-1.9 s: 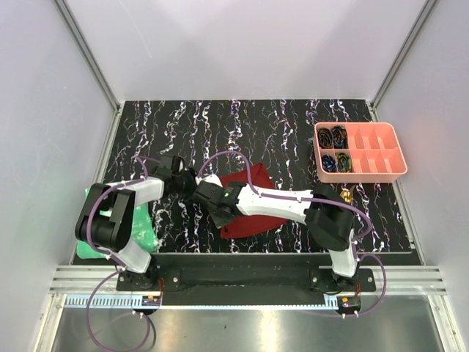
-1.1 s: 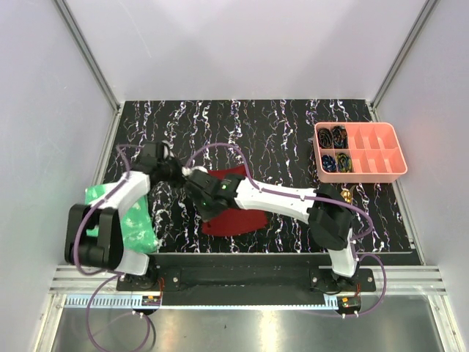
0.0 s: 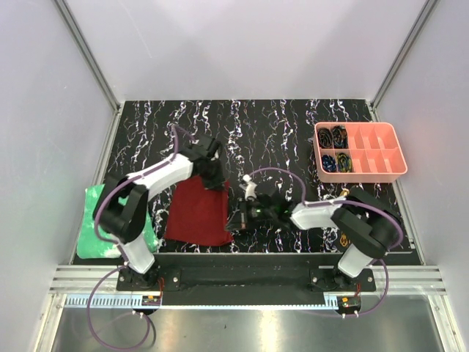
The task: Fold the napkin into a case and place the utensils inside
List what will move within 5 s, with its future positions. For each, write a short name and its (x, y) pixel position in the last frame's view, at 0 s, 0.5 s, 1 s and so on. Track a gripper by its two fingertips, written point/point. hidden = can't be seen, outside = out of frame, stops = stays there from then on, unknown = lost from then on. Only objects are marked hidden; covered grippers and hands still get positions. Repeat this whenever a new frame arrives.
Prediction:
dark red napkin: (199, 213) (202, 200) (180, 175) (175, 189) (203, 206) (216, 214) (217, 214) (220, 213) (227, 210) stops
left gripper: (221, 190)/(224, 188) (210, 170)/(212, 167) (163, 144)/(164, 141) (182, 156)/(185, 153) (227, 187)/(229, 185) (240, 158)/(248, 155) (236, 214)/(247, 214) (241, 230)/(251, 232) (255, 227)/(265, 230) (216, 181)/(222, 178) (200, 184)/(204, 182)
right gripper: (226, 227)/(228, 230) (217, 209)/(220, 212) (171, 187)/(174, 190) (182, 199)/(185, 202) (227, 224)/(229, 227) (242, 233)/(252, 236) (255, 203)/(260, 207) (257, 190)/(262, 194) (260, 172)/(267, 178) (260, 202)/(265, 206) (265, 226)/(270, 228)

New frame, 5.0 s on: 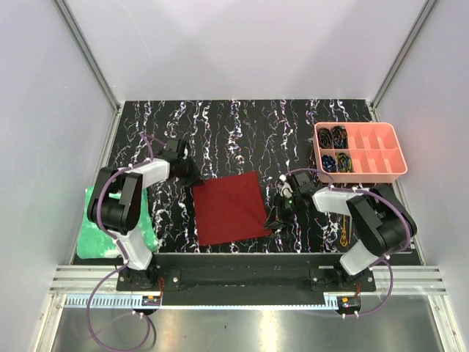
dark red napkin: (230, 209) (231, 210) (231, 210) (231, 210) (231, 210) (231, 210) (230, 210) (230, 210) (233, 208) (237, 206) (240, 206)
left gripper: (201, 184)/(204, 182) (197, 183)/(201, 180) (190, 174)/(198, 170) (158, 169)/(167, 163) (144, 181)/(152, 173) (142, 185)/(150, 177) (143, 184)/(151, 176) (161, 186)/(170, 179) (173, 187)/(183, 180) (185, 188)/(194, 180) (193, 188)/(198, 184)
right gripper: (265, 227)/(270, 229) (264, 219)/(270, 222) (269, 211)/(276, 214) (216, 226)/(225, 224) (191, 243)/(202, 240) (191, 248)/(201, 243) (193, 247)/(201, 243) (198, 244)/(203, 242) (207, 233)/(211, 233) (216, 220)/(220, 222) (221, 221)/(225, 223)

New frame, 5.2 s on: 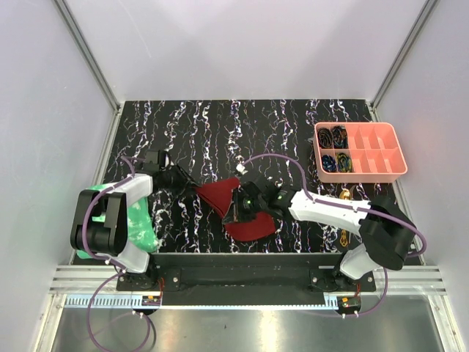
dark red napkin: (240, 206) (241, 209) (243, 209) (243, 209) (245, 208) (248, 206) stops
left gripper: (196, 188)/(199, 186) (207, 183)/(210, 181) (216, 184)/(219, 182) (223, 186)/(227, 184) (230, 186)/(234, 184) (232, 181)/(237, 178) (234, 180)/(239, 178) (237, 181)/(241, 178) (239, 181)/(244, 179) (243, 180)/(248, 178) (244, 180)/(250, 178)
right gripper: (223, 221)/(226, 224) (231, 232)/(234, 233) (237, 233)/(241, 235) (243, 235)/(247, 237) (248, 235)/(253, 237) (251, 236)/(259, 236) (258, 215)/(266, 215) (258, 195)/(264, 196) (251, 186)/(256, 187) (251, 185)/(255, 186) (249, 200)/(256, 202)

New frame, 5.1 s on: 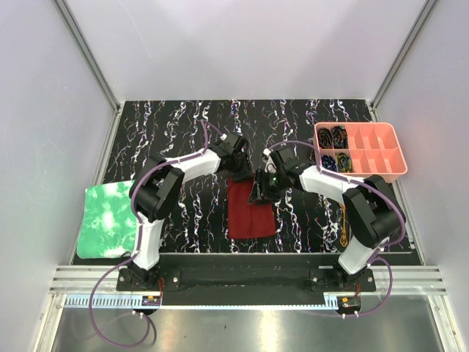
left gripper: (244, 180)/(250, 178) (243, 176)/(253, 174) (238, 171)/(247, 169) (229, 173)/(234, 170) (229, 173)/(234, 170) (231, 175)/(235, 172) (231, 185)/(235, 182) (232, 212)/(237, 209) (229, 222)/(235, 220) (230, 231)/(236, 229) (230, 232)/(236, 230)
right gripper: (248, 202)/(256, 204) (248, 206)/(254, 208) (247, 197)/(252, 198) (243, 176)/(250, 178) (246, 174)/(251, 175) (248, 172)/(253, 173) (246, 181)/(252, 183) (242, 215)/(248, 216) (247, 219)/(253, 220) (247, 221)/(253, 221) (231, 193)/(238, 194)

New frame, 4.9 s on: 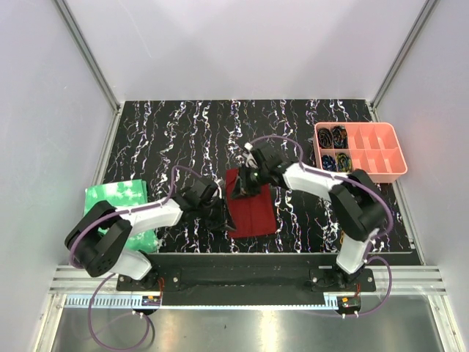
dark red napkin: (251, 204) (251, 205) (251, 205) (251, 205) (251, 205) (251, 205) (250, 206) (248, 208) (246, 211) (246, 212) (249, 214)
left gripper: (229, 231)/(236, 229) (230, 235)/(237, 232) (232, 204)/(240, 202) (235, 200)/(242, 197) (250, 211)/(256, 210) (265, 223)/(271, 223) (277, 233)/(283, 234) (267, 231)/(272, 232) (257, 230)/(262, 230) stops
right gripper: (232, 197)/(240, 197) (226, 184)/(234, 185) (234, 166)/(243, 169) (244, 174)/(250, 174) (264, 185)/(271, 188) (285, 196)/(294, 201) (303, 205)/(312, 212) (292, 196)/(300, 205) (277, 187)/(285, 197) (276, 192)/(282, 198) (276, 193)/(280, 197)

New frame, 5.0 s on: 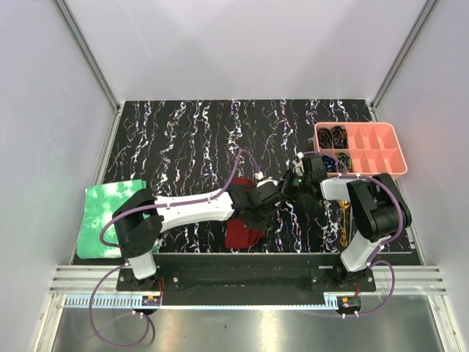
left gripper: (259, 230)/(264, 231) (239, 201)/(244, 199) (241, 201)/(246, 199) (242, 202)/(246, 199) (235, 209)/(240, 207) (233, 211)/(238, 209) (230, 214)/(236, 212) (233, 209)/(243, 209) (235, 209)/(248, 209) (237, 208)/(248, 208) (234, 210)/(240, 209)
right gripper: (276, 193)/(281, 197) (268, 193)/(272, 195) (259, 192)/(262, 194) (249, 191)/(253, 193) (249, 190)/(253, 193) (248, 192)/(251, 194) (248, 191)/(251, 194) (249, 190)/(252, 193) (249, 189)/(252, 192) (247, 187)/(250, 191) (244, 188)/(247, 192)

